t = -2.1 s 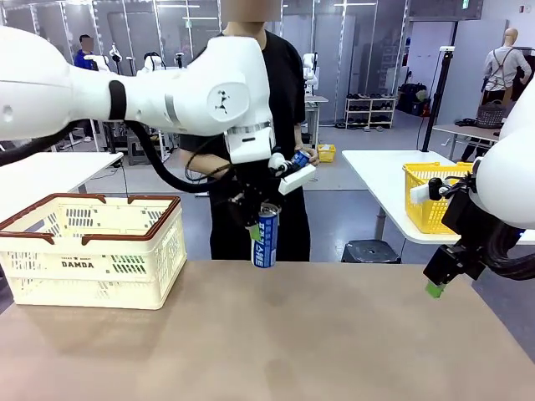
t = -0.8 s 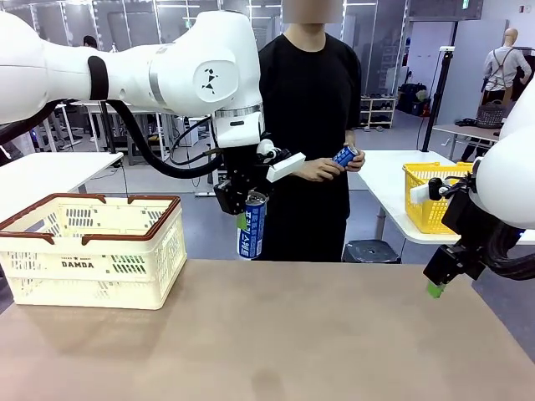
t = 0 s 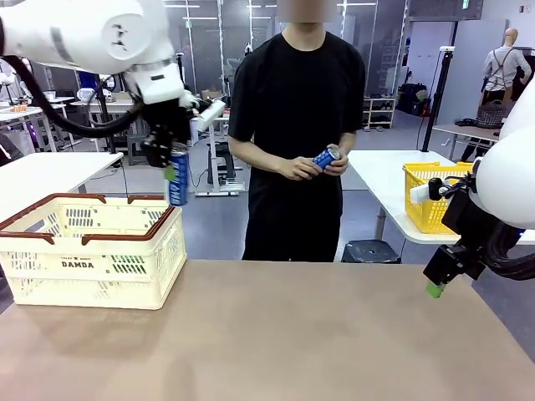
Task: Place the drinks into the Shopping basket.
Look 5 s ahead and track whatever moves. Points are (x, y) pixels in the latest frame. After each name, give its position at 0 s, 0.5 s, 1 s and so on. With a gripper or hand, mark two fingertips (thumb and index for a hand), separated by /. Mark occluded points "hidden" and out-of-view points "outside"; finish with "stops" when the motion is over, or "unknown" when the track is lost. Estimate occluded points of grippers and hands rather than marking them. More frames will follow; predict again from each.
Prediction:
blue drink can: (176, 177) (103, 170) (60, 178) (49, 182) (52, 189) (57, 207) (62, 224) (66, 238) (69, 250) (71, 261) (71, 261)
blue drink can: (323, 160) (301, 161) (286, 163) (276, 165) (268, 166) (263, 167) (263, 166) (272, 164) (287, 163) (307, 161) (321, 160)
hand on the left: (313, 160)/(323, 171) (292, 160)/(301, 171) (278, 162)/(286, 173) (268, 164)/(278, 174) (261, 165)/(270, 175) (255, 167)/(264, 176) (256, 168)/(265, 176) (265, 166)/(274, 175) (280, 165)/(290, 173) (299, 164)/(309, 172) (313, 162)/(324, 170)
hand on the right: (330, 147)/(331, 164) (309, 147)/(310, 164) (294, 148)/(295, 165) (283, 148)/(286, 165) (274, 149)/(279, 166) (267, 149)/(273, 166) (267, 149)/(273, 166) (276, 148)/(283, 164) (291, 147)/(299, 162) (311, 146)/(318, 161) (326, 145)/(333, 160)
robot's left gripper: (167, 175)/(180, 162) (95, 168)/(99, 152) (52, 182)/(53, 167) (43, 184)/(44, 170) (44, 189)/(46, 174) (56, 211)/(62, 197) (50, 227)/(58, 214) (57, 243)/(65, 230) (64, 252)/(73, 240) (62, 261)/(73, 250) (62, 262)/(74, 250)

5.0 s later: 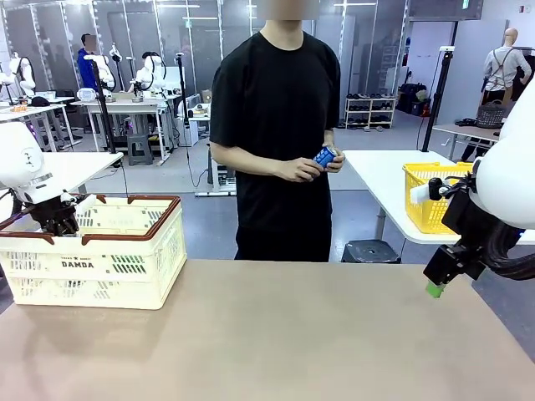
blue drink can: (321, 160) (308, 161) (289, 163) (272, 165) (270, 166) (286, 166) (304, 178) (278, 255) (266, 311) (264, 321) (264, 321)
hand on the left: (313, 162)/(324, 170) (298, 162)/(308, 171) (280, 164)/(290, 173) (263, 165)/(273, 175) (263, 166)/(272, 176) (279, 165)/(289, 174) (299, 173)/(304, 186) (282, 244)/(270, 265) (271, 298)/(257, 323) (282, 267)/(278, 282) (285, 238)/(288, 244)
hand on the right: (326, 145)/(333, 160) (313, 146)/(318, 162) (294, 148)/(299, 164) (277, 149)/(282, 165) (274, 149)/(281, 165) (290, 150)/(297, 165) (319, 160)/(320, 175) (324, 168)/(320, 183) (318, 172)/(313, 187) (332, 196)/(328, 206) (343, 215)/(339, 222)
robot's left gripper: (62, 262)/(74, 250) (58, 266)/(74, 249) (55, 259)/(72, 242) (56, 260)/(72, 243) (56, 260)/(72, 242) (47, 237)/(66, 220) (40, 218)/(63, 199) (53, 217)/(80, 197) (53, 220)/(81, 199) (60, 219)/(88, 198) (129, 209)/(160, 190)

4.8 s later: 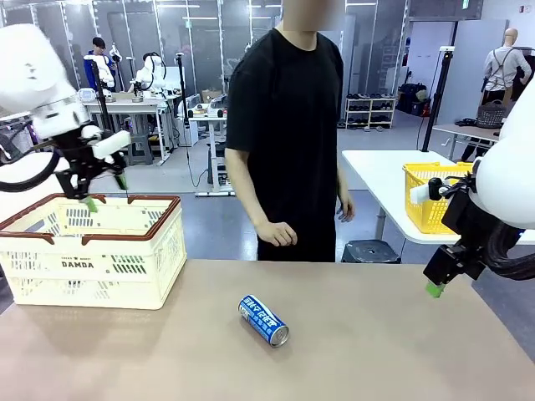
hand on the left: (291, 236)/(295, 244) (276, 240)/(278, 244) (262, 244)/(260, 243) (244, 246)/(241, 243) (214, 245)/(210, 244) (193, 242)/(190, 243) (184, 238)/(180, 240) (178, 233)/(174, 236) (184, 238)/(180, 240) (189, 245)/(186, 248) (192, 247)/(188, 249)
hand on the right: (344, 213)/(339, 220) (343, 218)/(339, 224) (343, 223)/(338, 229) (338, 226)/(333, 232) (315, 226)/(311, 232) (294, 226)/(291, 232) (283, 225)/(281, 229) (279, 221)/(278, 226) (281, 219)/(278, 223) (283, 218)/(281, 222) (286, 219)/(283, 224)
robot's left gripper: (97, 210)/(127, 189) (170, 226)/(204, 211) (198, 239)/(234, 230) (196, 238)/(232, 229) (227, 254)/(262, 242) (243, 286)/(276, 269) (243, 300)/(273, 282) (248, 316)/(278, 298) (251, 328)/(280, 310) (253, 326)/(273, 314) (262, 324)/(267, 321)

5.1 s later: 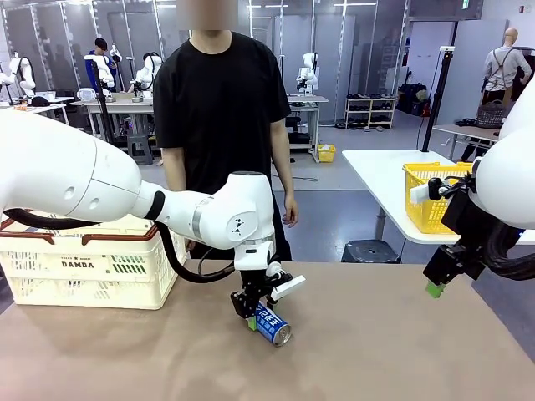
blue drink can: (267, 321) (274, 304) (267, 261) (256, 235) (253, 233) (234, 208) (154, 183) (110, 187) (106, 193) (106, 198) (97, 207)
hand on the left: (192, 247)/(188, 249) (206, 251)/(201, 251) (221, 250)/(217, 251) (235, 250)/(231, 252) (250, 252)/(246, 253) (260, 247)/(255, 250) (252, 243)/(247, 246) (237, 238)/(231, 241) (222, 236)/(217, 239) (209, 237)/(203, 240) (197, 239)/(191, 241)
hand on the right: (287, 220)/(283, 224) (298, 219)/(295, 223) (314, 221)/(309, 225) (329, 224)/(323, 228) (345, 227)/(339, 231) (356, 231)/(350, 236) (352, 236)/(347, 241) (338, 239)/(334, 244) (322, 236)/(318, 241) (306, 233)/(303, 238) (294, 232)/(291, 237)
robot's left gripper: (264, 323)/(266, 322) (262, 313)/(280, 302) (253, 255)/(275, 248) (241, 239)/(264, 231) (241, 241)/(264, 234) (221, 209)/(237, 198) (141, 191)/(150, 178) (101, 197)/(107, 184) (103, 204)/(109, 190) (103, 206)/(109, 192) (91, 217)/(97, 205)

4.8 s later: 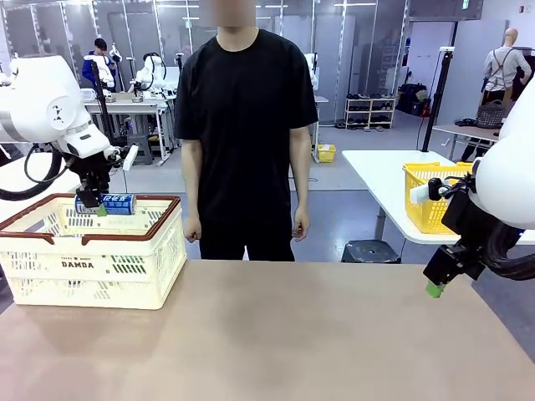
blue drink can: (105, 204) (85, 211) (91, 222) (97, 232) (102, 242) (104, 256) (104, 258) (102, 262) (100, 265) (99, 268) (98, 273)
robot's left gripper: (100, 214)/(106, 202) (81, 222)/(87, 210) (83, 232)/(90, 221) (92, 239)/(98, 228) (99, 251)/(105, 241) (100, 260)/(106, 250) (100, 262)/(107, 252) (98, 266)/(104, 256) (97, 268)/(103, 257) (94, 269)/(104, 253) (95, 264)/(107, 247)

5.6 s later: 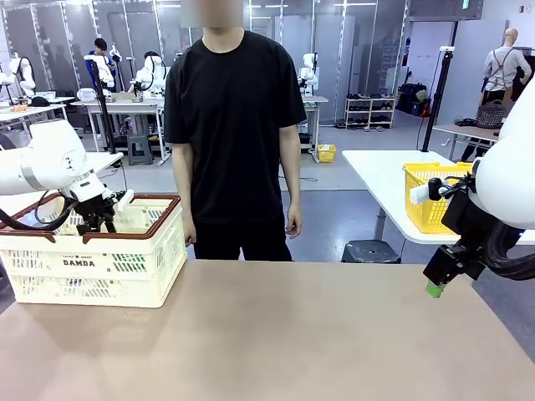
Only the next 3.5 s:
hand on the left: (196, 241)/(190, 244) (187, 242)/(182, 244) (181, 240)/(176, 242) (187, 241)/(182, 243) (202, 242)/(197, 244) (221, 242)/(215, 245) (237, 243)/(230, 246) (245, 244)/(238, 247)
hand on the right: (290, 228)/(288, 233) (283, 230)/(280, 235) (279, 229)/(277, 234) (284, 229)/(282, 234) (299, 231)/(296, 236) (318, 234)/(315, 239) (337, 236)/(333, 241) (348, 238)/(343, 243)
robot's left gripper: (99, 251)/(112, 233) (97, 253)/(110, 234) (98, 253)/(111, 234) (100, 239)/(113, 219) (103, 219)/(117, 196) (103, 221)/(125, 194) (84, 265)/(113, 234) (80, 271)/(109, 240)

